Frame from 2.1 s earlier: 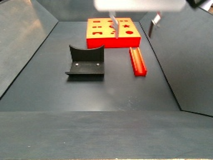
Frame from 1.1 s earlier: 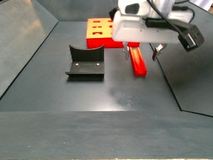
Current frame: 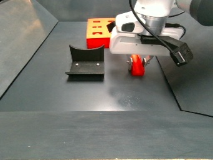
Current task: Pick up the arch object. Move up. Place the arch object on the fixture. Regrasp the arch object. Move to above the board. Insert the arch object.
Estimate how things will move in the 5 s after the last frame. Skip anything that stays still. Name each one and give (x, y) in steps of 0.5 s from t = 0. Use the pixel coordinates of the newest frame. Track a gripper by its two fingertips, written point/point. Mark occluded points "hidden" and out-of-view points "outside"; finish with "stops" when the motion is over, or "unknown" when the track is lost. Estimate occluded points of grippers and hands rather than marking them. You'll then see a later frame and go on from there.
red arch-shaped peg: (136, 61) (136, 61) (137, 61) (140, 50) (142, 37) (147, 19) (138, 10) (125, 6) (113, 5) (101, 9) hidden
gripper: (130, 69)/(140, 69) (131, 70)/(141, 70) (131, 69)/(142, 69) (134, 58)/(145, 58) (136, 45)/(148, 45) (140, 26)/(153, 27) (131, 17)/(145, 17) (116, 12)/(129, 13) (104, 10)/(117, 11) (93, 20)/(107, 21) (82, 21)/(96, 21)

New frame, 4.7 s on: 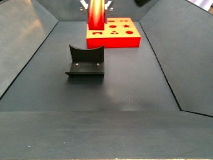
red arch-shaped peg: (97, 11) hidden hidden hidden hidden (86, 51) stops
gripper: (89, 21)/(103, 21) (78, 21)/(92, 21) (80, 43)/(92, 43) (81, 60)/(92, 59) (80, 64)/(91, 63) (71, 56)/(96, 55) (68, 39)/(95, 38) (66, 17)/(94, 15) outside stops

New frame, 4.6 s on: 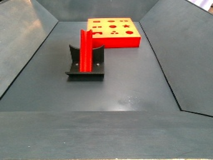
red arch-shaped peg: (86, 51) (86, 51) (86, 51) (86, 51) (86, 51) (86, 51) (86, 51) (85, 50) (81, 40) (73, 22) hidden
gripper: outside outside outside outside outside (71, 11)/(98, 9) (73, 31)/(98, 30) (81, 41)/(92, 41) (75, 30)/(87, 28) (65, 10)/(79, 7) outside

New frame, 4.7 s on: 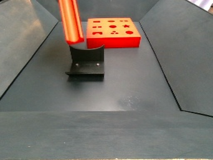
red arch-shaped peg: (70, 15) hidden hidden hidden hidden hidden hidden hidden (96, 10) (96, 13) (97, 15)
gripper: (61, 1)/outside outside outside outside outside outside outside outside (90, 1)/(100, 1) (91, 4)/(101, 4) (91, 4)/(101, 5)

